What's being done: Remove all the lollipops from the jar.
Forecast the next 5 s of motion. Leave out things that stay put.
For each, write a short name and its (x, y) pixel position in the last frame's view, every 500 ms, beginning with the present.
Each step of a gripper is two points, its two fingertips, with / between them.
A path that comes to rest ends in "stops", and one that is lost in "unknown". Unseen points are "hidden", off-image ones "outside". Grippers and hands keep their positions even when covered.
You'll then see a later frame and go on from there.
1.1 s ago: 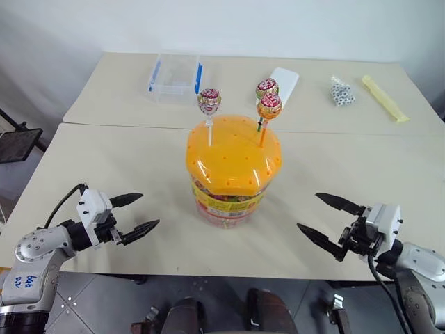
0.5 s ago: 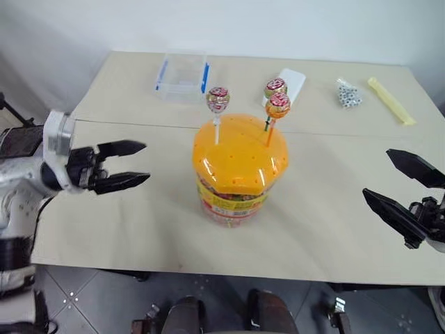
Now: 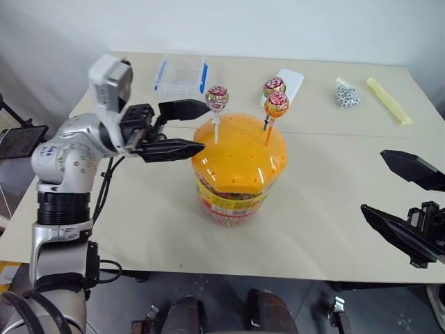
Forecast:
pink lollipop with white stick: (217, 111) (214, 94) (173, 57) (104, 156) (99, 207) (102, 213) (93, 216) stops
orange lollipop with orange stick: (275, 114) (281, 113) (275, 113) (275, 113) (275, 113) (273, 113) (266, 113) (292, 98) (385, 66) (373, 141) (364, 201)
green lollipop with green stick: (273, 98) (278, 97) (270, 97) (270, 97) (270, 97) (269, 97) (262, 97) (266, 95) (268, 97) (263, 97) (261, 97)
left gripper: (211, 108)/(206, 146) (227, 112)/(227, 120) (191, 81)/(193, 85) (108, 167)/(110, 169) (100, 194)/(104, 199) (126, 137)/(132, 156) (168, 107)/(167, 143) (175, 121)/(171, 164) (179, 123)/(174, 167) (170, 122)/(166, 166) (163, 121)/(160, 162)
right gripper: (380, 152)/(360, 206) (377, 148)/(357, 201) (356, 148)/(344, 205) (330, 172)/(325, 227) (322, 166)/(316, 213) (303, 125)/(290, 164) (263, 127)/(252, 157) (275, 126)/(272, 131) (353, 93)/(348, 99) (367, 118)/(354, 133) (357, 131)/(339, 155)

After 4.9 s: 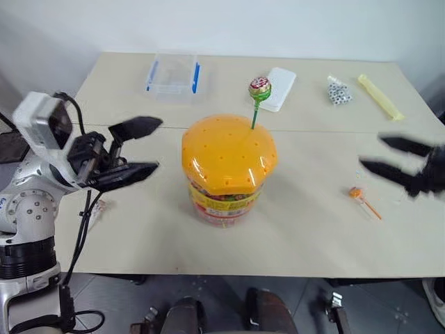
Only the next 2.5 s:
green lollipop with green stick: (259, 97) (268, 98) (265, 95) (388, 75) (369, 199) (350, 194)
left gripper: (163, 121)/(159, 164) (161, 122)/(161, 153) (163, 119)/(165, 152) (182, 158)/(176, 203) (177, 168)/(171, 212) (160, 161)/(165, 195)
right gripper: (378, 137)/(359, 160) (270, 105)/(259, 136) (252, 115)/(250, 123) (372, 100)/(369, 102) (373, 209)/(371, 211) (384, 164)/(361, 186)

